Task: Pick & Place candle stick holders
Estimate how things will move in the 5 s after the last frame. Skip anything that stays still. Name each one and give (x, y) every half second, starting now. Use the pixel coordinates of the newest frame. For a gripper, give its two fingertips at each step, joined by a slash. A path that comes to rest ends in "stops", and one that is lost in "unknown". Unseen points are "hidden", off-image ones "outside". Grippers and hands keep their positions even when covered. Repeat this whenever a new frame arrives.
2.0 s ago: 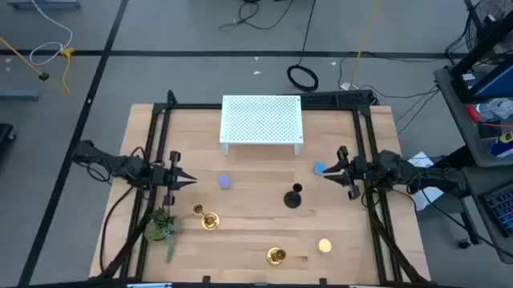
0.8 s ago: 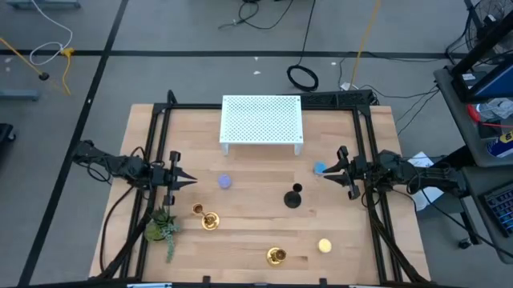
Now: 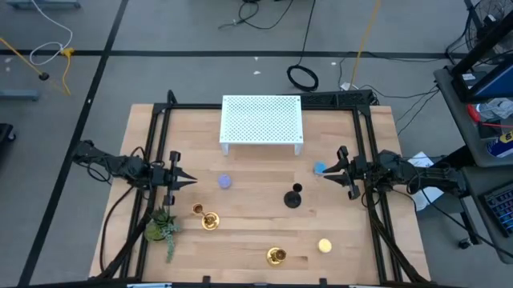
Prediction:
robot's left gripper: (198, 180)/(197, 182) (198, 180)/(197, 182) (198, 180)/(197, 182) (197, 180)/(197, 182) (198, 180)/(197, 182) (198, 180)/(197, 182) (197, 179)/(197, 181) (197, 176)/(196, 178) (197, 172)/(197, 176) (196, 158)/(198, 171) (196, 157)/(198, 171)
robot's right gripper: (322, 179)/(321, 175) (322, 179)/(321, 175) (322, 179)/(321, 175) (322, 179)/(321, 175) (322, 179)/(321, 175) (322, 178)/(321, 175) (323, 177)/(322, 174) (328, 169)/(327, 164) (316, 185)/(313, 175) (306, 193)/(304, 183) (295, 197)/(293, 187)

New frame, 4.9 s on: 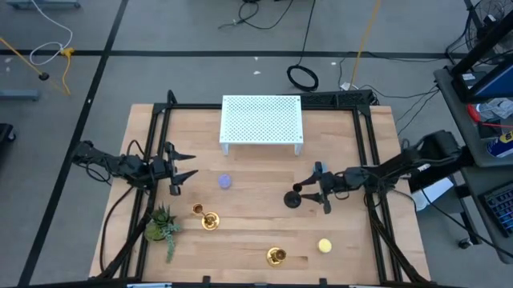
black candlestick holder: (293, 196) (292, 193) (290, 189) (291, 163) (292, 131) (293, 98) (291, 97) (288, 96) stops
robot's left gripper: (196, 157)/(199, 171) (196, 155)/(198, 169) (195, 154)/(198, 167) (195, 154)/(198, 167) (195, 154)/(198, 167) (195, 154)/(198, 167) (195, 153)/(197, 166) (198, 162)/(199, 176) (200, 186)/(195, 199) (205, 202)/(198, 215) (212, 212)/(205, 224)
robot's right gripper: (298, 196)/(296, 186) (290, 197)/(289, 190) (289, 188)/(289, 187) (274, 144)/(275, 143) (288, 93)/(289, 93) (292, 91)/(293, 91) (288, 90)/(288, 90) (284, 94)/(288, 90) (289, 102)/(293, 96) (285, 120)/(288, 113) (282, 128)/(284, 120)

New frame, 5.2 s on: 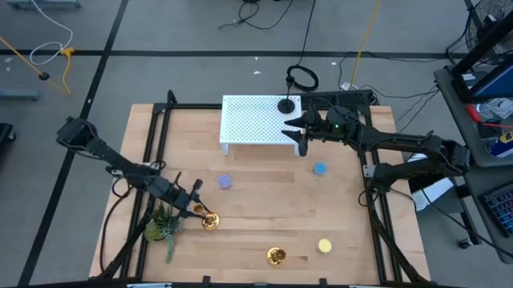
tall gold candlestick holder: (206, 217) (214, 200) (228, 156) (231, 112) (232, 91) stops
robot's left gripper: (211, 214)/(208, 219) (215, 210)/(214, 211) (234, 153)/(234, 155) (236, 96)/(237, 97) (234, 86)/(235, 87) (233, 87)/(235, 90) (229, 86)/(234, 96) (216, 94)/(220, 104) (215, 98)/(219, 108) (216, 109)/(219, 119) (221, 118)/(222, 128)
robot's right gripper: (282, 130)/(284, 122) (282, 131)/(285, 123) (282, 131)/(285, 123) (282, 131)/(285, 123) (282, 131)/(285, 123) (282, 132)/(284, 124) (286, 174)/(281, 162) (297, 218)/(288, 207) (282, 257)/(271, 246) (280, 264)/(270, 257) (271, 255)/(270, 254)

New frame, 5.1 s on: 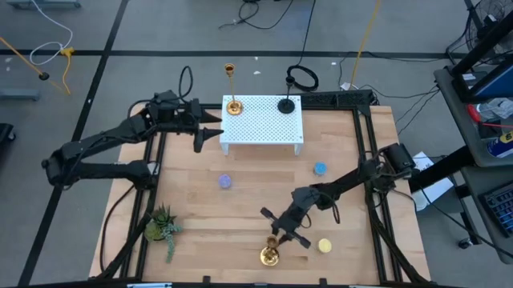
shorter gold candlestick holder: (270, 251) (251, 176) (259, 113) (261, 99) (261, 97) stops
robot's left gripper: (222, 121)/(223, 131) (224, 132)/(224, 143) (217, 130)/(217, 141) (218, 130)/(218, 141) (218, 131)/(218, 142) (214, 144)/(213, 155) (218, 169)/(218, 179) (214, 177)/(214, 187) (216, 177)/(217, 187) (223, 174)/(224, 188) (227, 174)/(228, 191)
robot's right gripper: (268, 250)/(267, 249) (245, 169)/(245, 167) (262, 97)/(262, 96) (261, 91)/(261, 91) (261, 92)/(264, 89) (257, 102)/(263, 96) (249, 128)/(254, 120) (248, 146)/(251, 137) (246, 153)/(248, 145) (246, 162)/(247, 153) (248, 167)/(250, 155)

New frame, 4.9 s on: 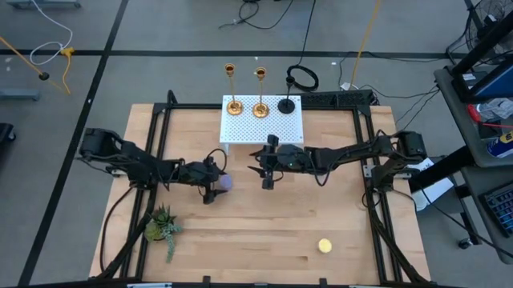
purple candle: (225, 182) (225, 181) (226, 181) (233, 180) (239, 164) (236, 169) (229, 200) (221, 232) (225, 232) (229, 231) (225, 234)
robot's left gripper: (227, 175)/(227, 191) (230, 173)/(231, 189) (230, 176)/(231, 188) (238, 176)/(238, 187) (248, 162)/(250, 175) (240, 129)/(245, 140) (240, 131)/(243, 142) (232, 181)/(227, 194) (231, 212)/(228, 227) (233, 219)/(232, 233) (229, 225)/(228, 242)
robot's right gripper: (248, 166)/(250, 155) (248, 170)/(250, 156) (248, 169)/(250, 156) (248, 169)/(250, 156) (258, 172)/(260, 158) (261, 172)/(263, 158) (263, 178)/(265, 165) (270, 187)/(271, 174) (273, 199)/(272, 185) (272, 197)/(272, 183) (272, 194)/(271, 180)

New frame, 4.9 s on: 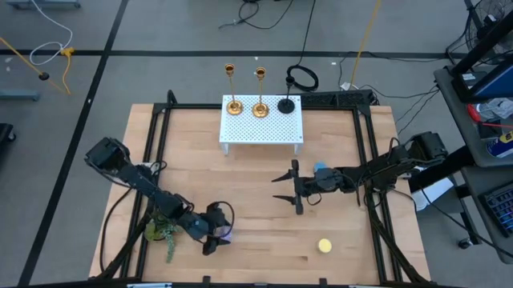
purple candle: (225, 234) (224, 232) (233, 223) (237, 209) (237, 203) (239, 204) (243, 210) stops
robot's left gripper: (231, 225)/(230, 242) (225, 227)/(226, 239) (232, 220)/(235, 230) (238, 206)/(240, 216) (238, 194)/(240, 207) (241, 196)/(241, 204) (246, 195)/(247, 202) (244, 203)/(242, 210) (241, 212)/(238, 221) (242, 211)/(239, 220) (242, 211)/(241, 218)
robot's right gripper: (272, 195)/(271, 181) (270, 188)/(269, 174) (271, 191)/(269, 177) (273, 205)/(268, 192) (271, 207)/(265, 191) (270, 207)/(264, 191) (256, 205)/(251, 190) stops

